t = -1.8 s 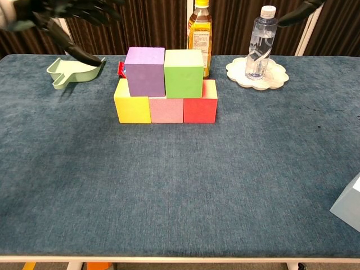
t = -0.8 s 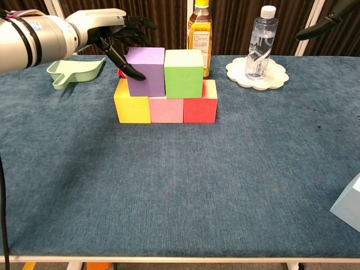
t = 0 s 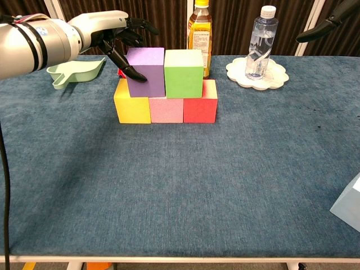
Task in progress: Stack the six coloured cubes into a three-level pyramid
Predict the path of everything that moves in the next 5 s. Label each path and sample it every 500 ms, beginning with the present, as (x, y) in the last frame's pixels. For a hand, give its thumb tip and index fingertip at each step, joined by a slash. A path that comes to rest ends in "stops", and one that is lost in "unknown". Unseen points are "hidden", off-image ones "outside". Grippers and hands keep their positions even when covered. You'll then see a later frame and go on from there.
left robot hand: (147, 80)/(159, 34) (148, 78)/(160, 31) (145, 79)/(157, 32) (145, 79)/(158, 32) (145, 79)/(159, 33) (143, 81)/(158, 34) (132, 80)/(149, 29) (78, 68)/(92, 5) (81, 62)/(94, 0) (90, 56)/(103, 0) (90, 56)/(104, 0)
right robot hand: (296, 39)/(294, 0) (296, 38)/(294, 0) (296, 39)/(293, 0) (295, 40)/(292, 0) (296, 40)/(292, 0) (294, 43)/(288, 2) (274, 63)/(253, 17) (218, 76)/(196, 22) (195, 81)/(177, 29) (188, 78)/(173, 28) (185, 75)/(172, 26)

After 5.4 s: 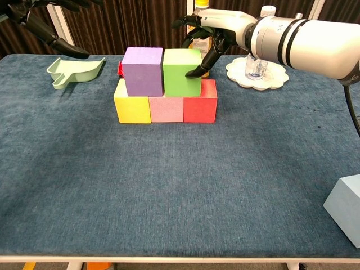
light blue cube: (354, 209) (354, 210) (354, 210) (354, 212) (355, 213) (355, 213) (355, 213) (355, 213) (353, 210) (312, 116) (241, 38)
left robot hand: (89, 56)/(103, 0) (89, 56)/(103, 0) (88, 56)/(102, 0) (89, 56)/(103, 0) (85, 64)/(95, 13) (86, 80)/(99, 18) (89, 83)/(104, 18) (95, 79)/(109, 14) (94, 73)/(108, 8) (83, 75)/(94, 8) (56, 77)/(67, 8)
right robot hand: (186, 75)/(172, 27) (186, 73)/(173, 23) (182, 76)/(169, 26) (186, 76)/(172, 25) (261, 46)/(256, 0) (332, 88)/(304, 40) (359, 148)/(330, 92) (359, 202)/(332, 142) (359, 215)/(319, 153) (324, 127)/(277, 58) (248, 43)/(220, 0)

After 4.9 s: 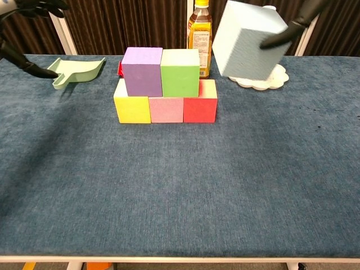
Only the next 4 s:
light blue cube: (251, 40) (198, 30) (164, 27) (160, 32) (160, 33) (161, 34) (161, 36) stops
left robot hand: (58, 75)/(69, 7) (48, 81)/(57, 13) (42, 85)/(50, 17) (42, 85)/(50, 18) (41, 85)/(49, 18) (41, 85)/(48, 19) (40, 85)/(47, 19) (38, 84)/(45, 18) outside
right robot hand: (260, 46)/(231, 0) (200, 31)/(179, 0) (161, 26)/(145, 0) (157, 31)/(141, 0) (157, 33)/(141, 0) (158, 34)/(142, 0) (158, 37)/(142, 0) (161, 34)/(144, 0) outside

